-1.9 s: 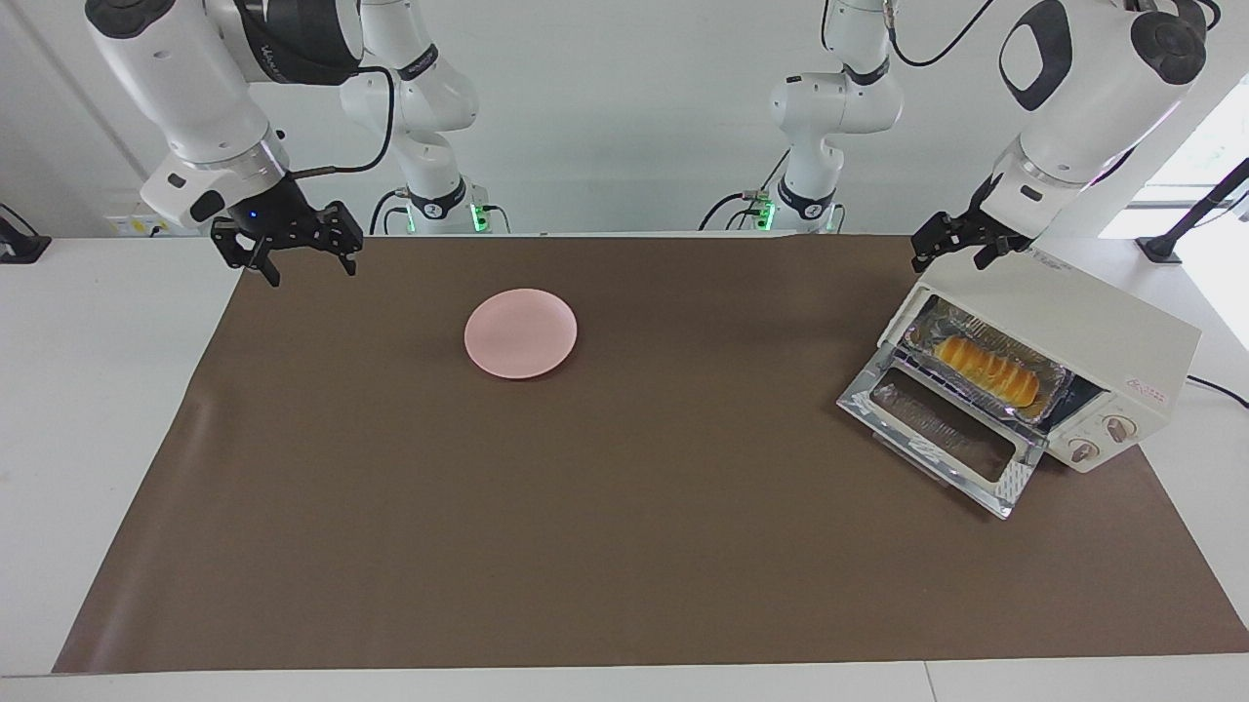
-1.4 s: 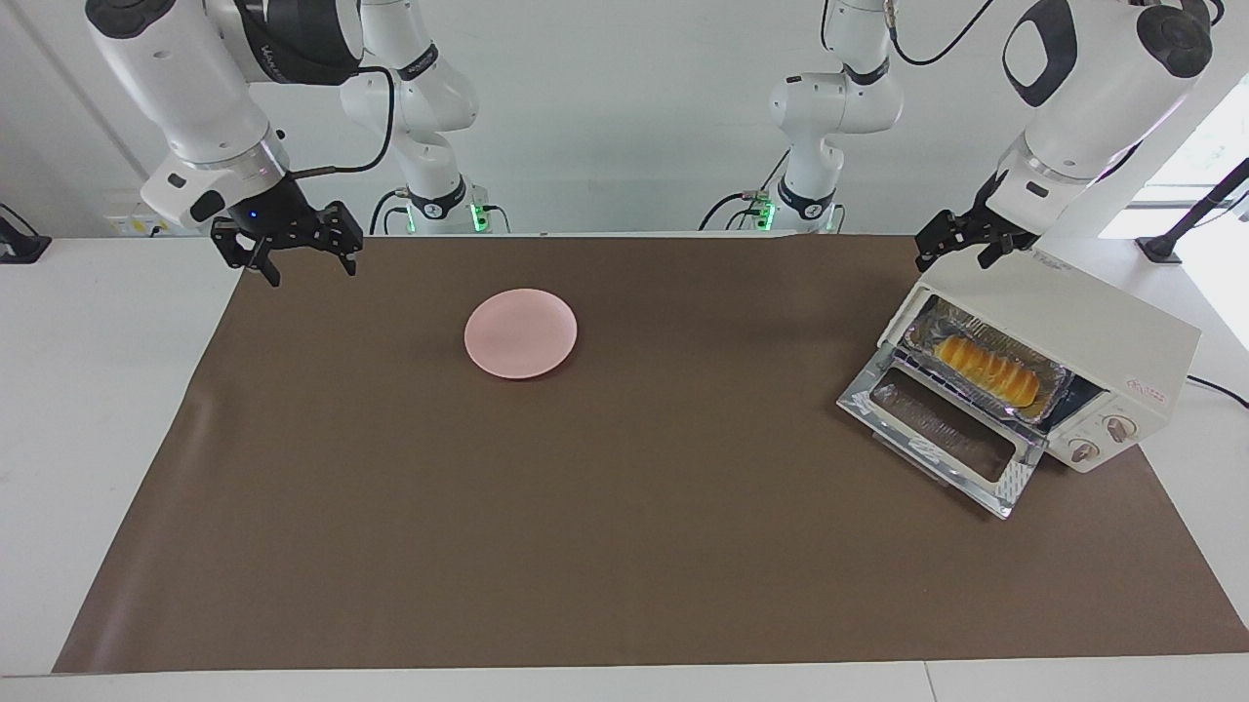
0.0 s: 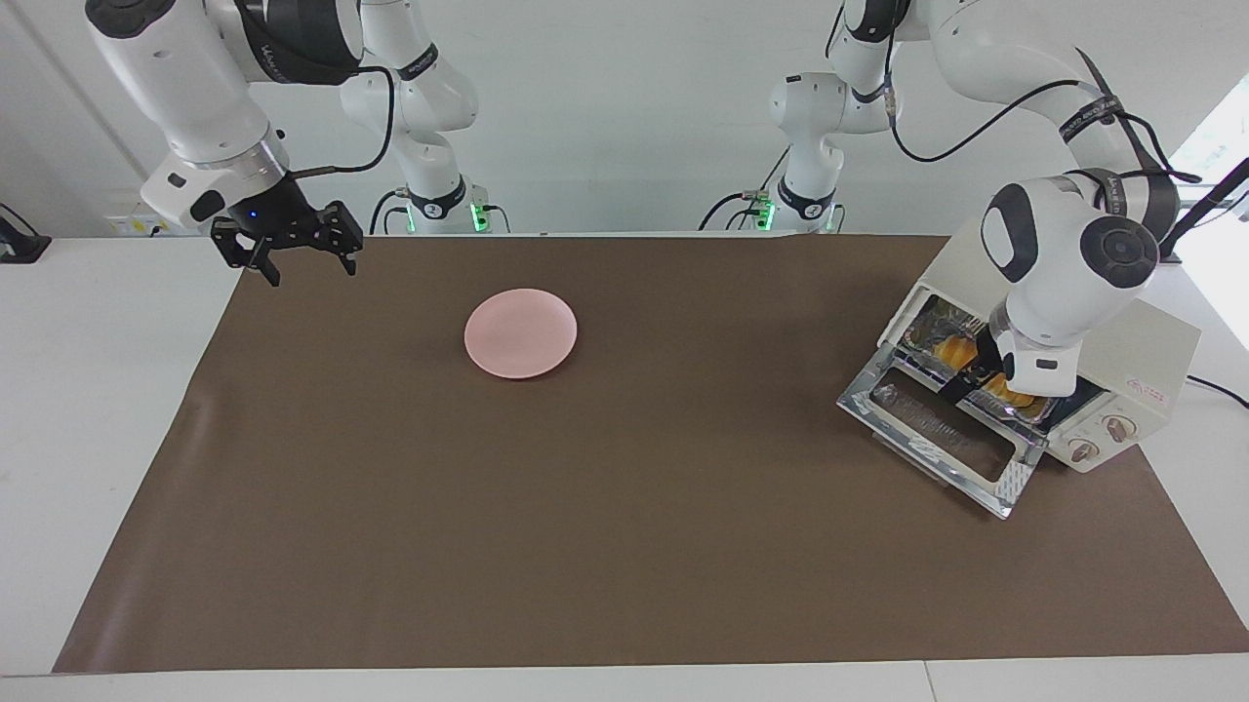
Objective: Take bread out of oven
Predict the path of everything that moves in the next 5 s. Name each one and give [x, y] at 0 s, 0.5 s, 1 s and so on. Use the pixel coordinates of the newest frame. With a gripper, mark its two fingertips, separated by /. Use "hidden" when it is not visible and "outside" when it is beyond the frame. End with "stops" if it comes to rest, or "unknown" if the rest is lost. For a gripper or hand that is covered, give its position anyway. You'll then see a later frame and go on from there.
yellow ridged bread: [987, 369] [987, 369] [982, 384] [883, 419] [736, 421] [693, 416] stops
aluminium foil tray: [984, 363] [984, 363] [977, 374] [882, 407] [743, 409] [699, 405] stops
robot's left gripper: [952, 400]/[994, 366] [926, 405]/[965, 374] [933, 395]/[945, 386] [855, 411]/[856, 411] [689, 398]/[689, 398] [653, 394]/[665, 393] [742, 400]/[797, 385] [905, 339]/[957, 319] [933, 273]/[986, 255] stops
robot's right gripper: [279, 280]/[350, 270] [279, 280]/[350, 270] [279, 280]/[350, 270] [275, 280]/[346, 270] [266, 278]/[336, 270] [264, 278]/[335, 270] [270, 278]/[340, 270] [388, 276]/[455, 273] [527, 342]/[587, 343] [614, 399]/[669, 406] [621, 410]/[672, 416]

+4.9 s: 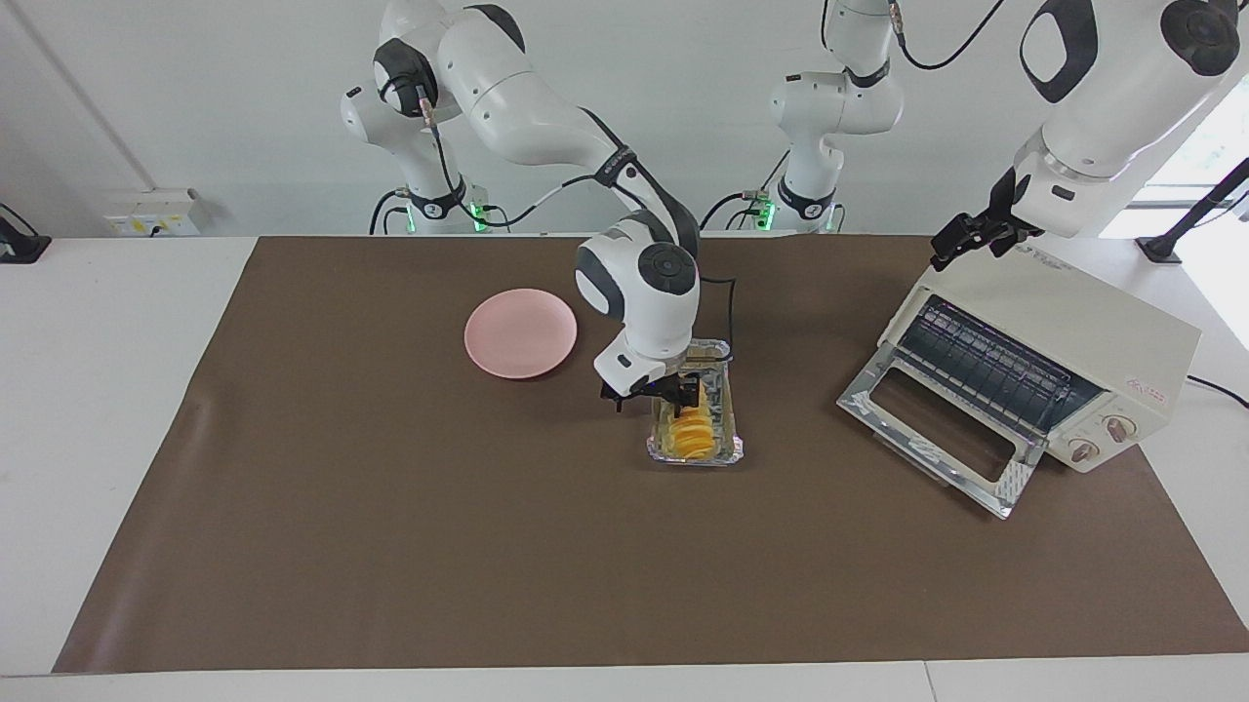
yellow ridged bread: [689, 415] [689, 415] [680, 420] [614, 442] [515, 470] [488, 485] [486, 484] [486, 484] [486, 484] [484, 487] [479, 471]
aluminium foil tray: [693, 404] [693, 404] [682, 408] [619, 430] [515, 458] [488, 471] stops
robot's right gripper: [621, 409]/[674, 414] [638, 418]/[660, 420] [649, 420]/[651, 420] [572, 436]/[573, 436] [467, 472]/[468, 472] [444, 489]/[445, 489] [422, 471]/[465, 468] [442, 457]/[501, 454] [457, 467]/[513, 464] [480, 470]/[493, 469] [472, 465]/[478, 465]

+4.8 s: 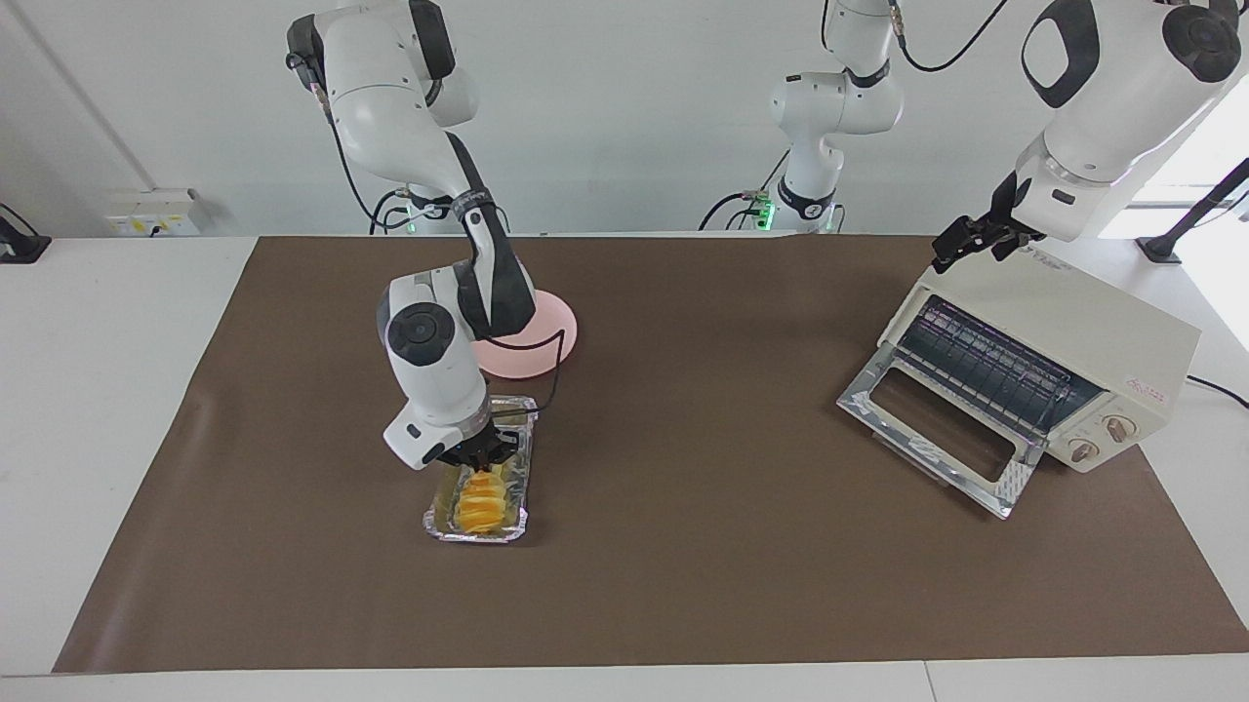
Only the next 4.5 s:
yellow ridged bread: [482, 493] [475, 440] [477, 380] [503, 334] [524, 335] stops
robot's right gripper: [480, 470]/[486, 470] [468, 441]/[474, 440] [474, 346]/[480, 345] [507, 304]/[513, 304] [524, 316]/[529, 316] [527, 321]/[535, 320] [506, 319]/[547, 317] [401, 317]/[463, 311] [312, 254]/[380, 243] [286, 260]/[354, 251]

